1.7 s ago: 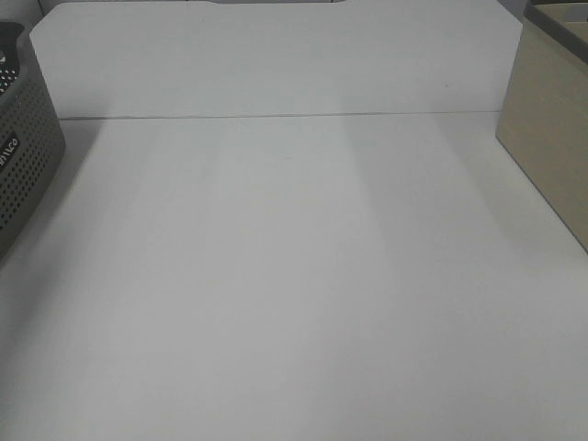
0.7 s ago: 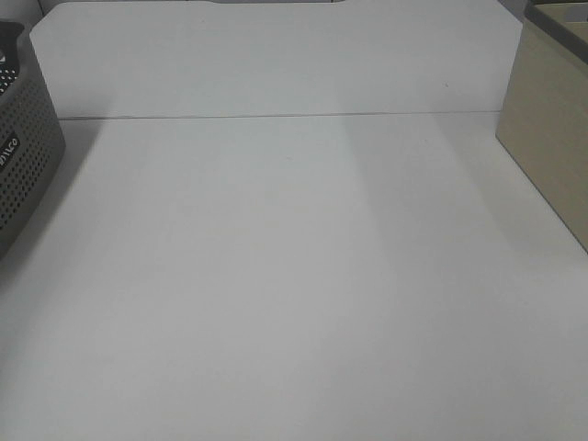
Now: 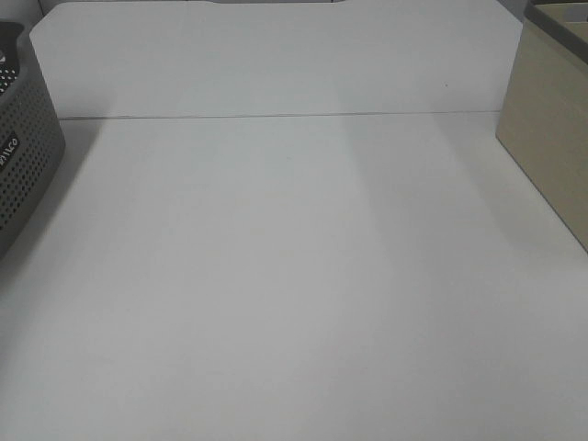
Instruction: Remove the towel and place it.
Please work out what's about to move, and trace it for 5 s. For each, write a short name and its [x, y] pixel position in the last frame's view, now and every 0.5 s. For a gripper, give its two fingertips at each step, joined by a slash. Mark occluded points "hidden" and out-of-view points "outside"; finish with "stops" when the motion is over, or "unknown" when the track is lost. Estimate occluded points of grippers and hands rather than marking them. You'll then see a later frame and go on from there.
blue towel: hidden hidden hidden hidden hidden hidden [73, 75] [82, 70] [81, 64] [95, 69] [97, 71]
right gripper: outside outside outside outside outside outside [553, 158]/[586, 138] [436, 85]/[484, 56] [339, 31]/[372, 13] outside [124, 106]/[165, 74]

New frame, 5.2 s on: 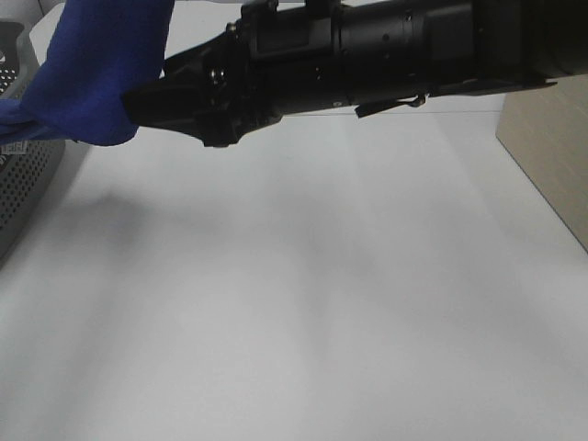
blue towel: [97, 72] [120, 118] [201, 173] [253, 177] [292, 162] [324, 152] [335, 138] [290, 142] [239, 165] [241, 163] [243, 161]
right gripper: [124, 106]/[165, 74] [107, 93]/[119, 86] [156, 129]/[162, 122] [234, 126]/[238, 118] [321, 108]/[324, 99] [401, 58]/[403, 47] [487, 28]/[489, 17] [498, 48]/[484, 22] [447, 55]/[433, 29] [325, 78]/[314, 57] [216, 101]/[211, 80]

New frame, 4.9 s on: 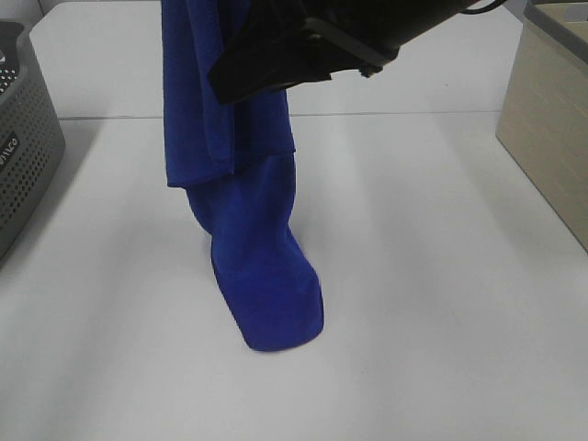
blue towel: [243, 161] [243, 161] [243, 163] [264, 150] [305, 128] [310, 133] [277, 167] [239, 193] [263, 126] [287, 59] [287, 79]
right gripper: [219, 97]/[211, 81] [200, 123]/[210, 76] [218, 152]/[211, 96] outside outside outside outside outside outside outside outside

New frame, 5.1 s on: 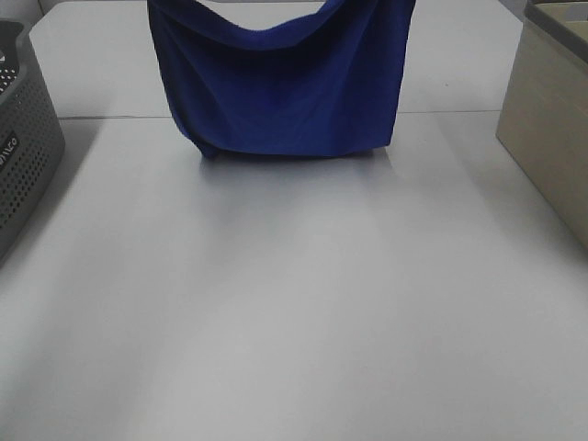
blue towel: [287, 85] [296, 107] [296, 127] [292, 192] [277, 254] [273, 301] [272, 311] stops
left gripper: outside [129, 46]/[140, 42] [92, 82]/[104, 75] [78, 207]/[93, 202] [70, 326]/[87, 322] outside outside outside outside outside outside
right gripper: outside [445, 34]/[455, 38] [471, 51]/[481, 57] [464, 177]/[475, 184] [485, 326]/[497, 333] [505, 421]/[519, 429] outside outside outside outside outside

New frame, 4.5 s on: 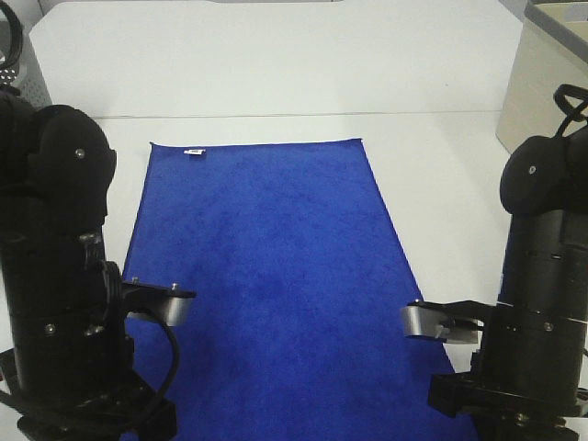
left gripper: outside outside outside outside outside outside outside [94, 309]/[171, 324] [67, 247]/[141, 254] [26, 155]/[96, 150] [71, 139]/[130, 129]
right gripper: outside outside outside outside outside outside [413, 397]/[481, 395] [392, 262]/[452, 270] [390, 159]/[445, 172] [401, 97]/[453, 111] [390, 88]/[435, 100]

